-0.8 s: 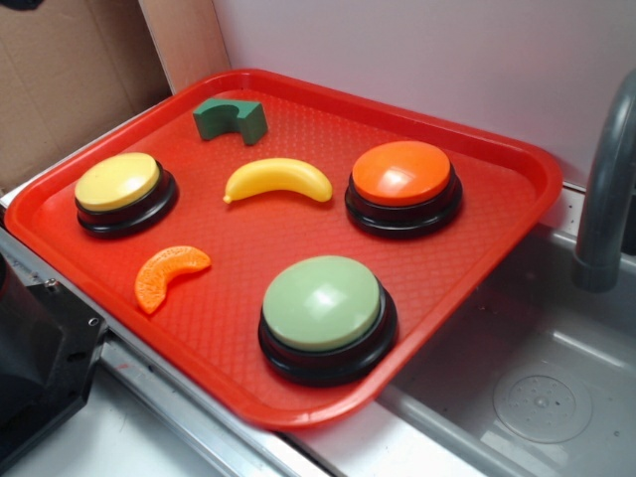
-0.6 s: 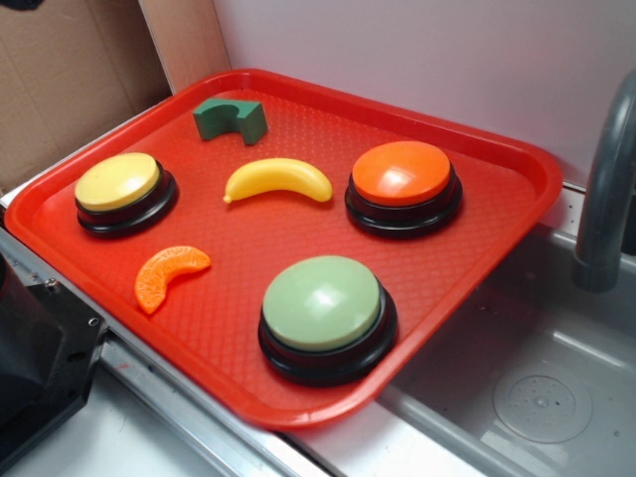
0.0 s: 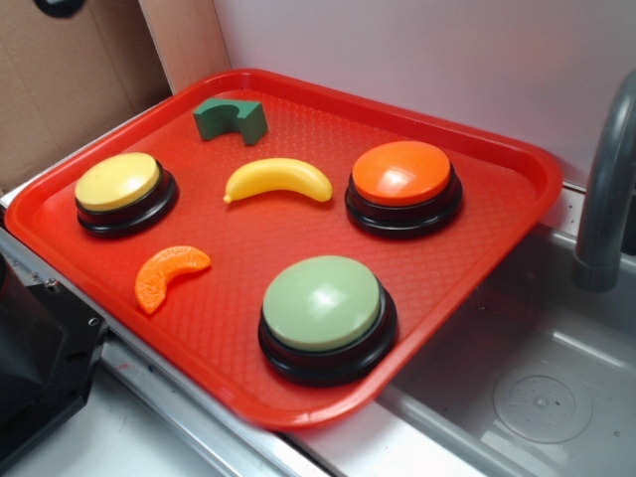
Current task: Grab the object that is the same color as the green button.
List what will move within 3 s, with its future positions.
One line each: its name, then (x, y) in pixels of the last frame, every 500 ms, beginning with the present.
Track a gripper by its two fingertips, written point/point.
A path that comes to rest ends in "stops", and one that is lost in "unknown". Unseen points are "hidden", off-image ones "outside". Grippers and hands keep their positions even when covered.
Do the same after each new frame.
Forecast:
robot's right gripper: outside/(71, 6) outside (190, 11)/(174, 58) (250, 66)/(222, 104) (247, 98)/(218, 131) (259, 122)/(237, 145) (245, 131)/(239, 147)

